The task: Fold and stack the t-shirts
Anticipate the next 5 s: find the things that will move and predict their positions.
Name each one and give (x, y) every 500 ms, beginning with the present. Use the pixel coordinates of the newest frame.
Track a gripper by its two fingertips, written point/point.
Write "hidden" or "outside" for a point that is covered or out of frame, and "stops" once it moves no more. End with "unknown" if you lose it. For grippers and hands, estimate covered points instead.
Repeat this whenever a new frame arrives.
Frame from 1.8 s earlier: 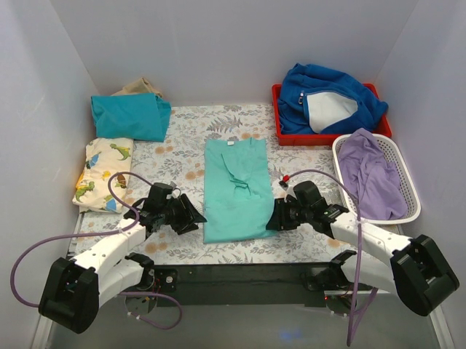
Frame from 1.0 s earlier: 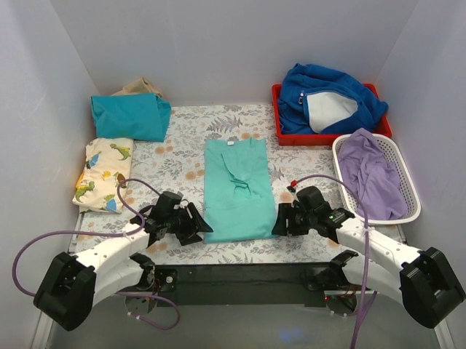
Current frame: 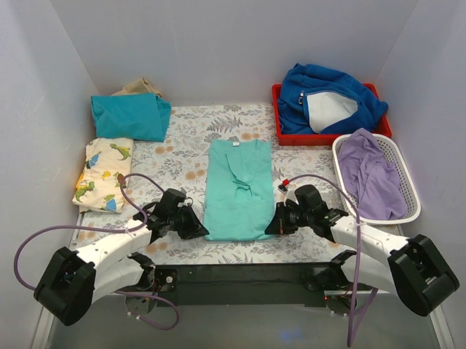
mint green t-shirt: (239, 191) (240, 185) (241, 178) (240, 165) (240, 154) (241, 149) (241, 148) (241, 148) (241, 148) (243, 157) (236, 190)
robot's left gripper: (208, 233)/(209, 232) (208, 222)/(209, 222) (214, 192)/(215, 191) (212, 162)/(213, 161) (219, 137)/(220, 136) (220, 124)/(235, 117) (206, 126)/(221, 117) (222, 118)/(233, 110) (226, 133)/(235, 124) (218, 148)/(232, 139) (211, 170)/(229, 161)
robot's right gripper: (265, 231)/(265, 231) (267, 227)/(267, 227) (258, 200)/(258, 200) (262, 172)/(262, 172) (263, 153)/(263, 153) (261, 145)/(271, 145) (269, 129)/(283, 128) (246, 145)/(258, 143) (252, 143)/(265, 141) (250, 149)/(263, 146) (248, 183)/(259, 177)

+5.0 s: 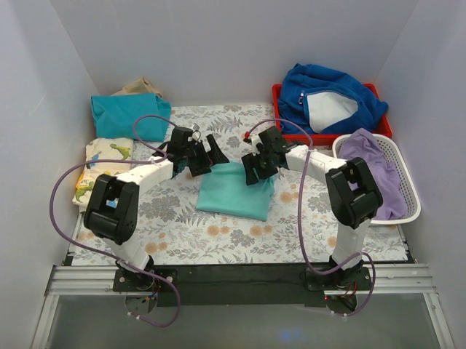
robot's left gripper: (211, 170)/(229, 161) (216, 159)/(235, 153) (216, 162)/(235, 156) (221, 172)/(239, 166) stops
robot's right gripper: (248, 183)/(260, 177) (251, 171)/(265, 164) (254, 183)/(268, 177) (255, 184)/(268, 180) (263, 177)/(263, 177) (264, 178)/(277, 175) (265, 188)/(280, 185) (261, 190)/(275, 186) (262, 189)/(262, 189) (262, 197)/(262, 197) (260, 208)/(269, 211)

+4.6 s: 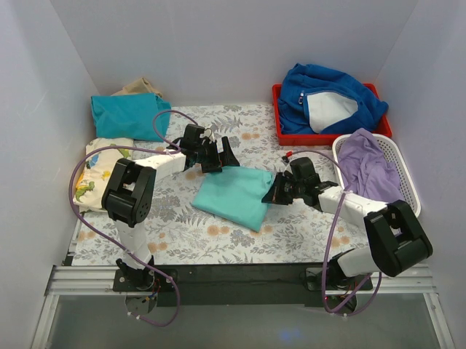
mint green t-shirt: (234, 196) (236, 197) (237, 197) (238, 197) (238, 197) (238, 197) (243, 198) (257, 199) (253, 182) (178, 110) (139, 110)
robot's left gripper: (222, 170)/(239, 164) (221, 169)/(238, 163) (220, 159)/(237, 154) (219, 161)/(236, 156) (216, 165)/(234, 160) (198, 167)/(218, 160) (198, 183)/(218, 178) (226, 194)/(232, 192) (242, 174)/(243, 174) (161, 92)/(163, 92) (109, 121)/(130, 117)
robot's right gripper: (262, 200)/(262, 200) (260, 204)/(274, 208) (261, 181)/(273, 181) (261, 185)/(273, 185) (266, 191)/(280, 190) (275, 175)/(293, 173) (277, 187)/(296, 185) (279, 189)/(298, 187) (281, 188)/(299, 186) (279, 192)/(298, 190) (275, 196)/(293, 193)

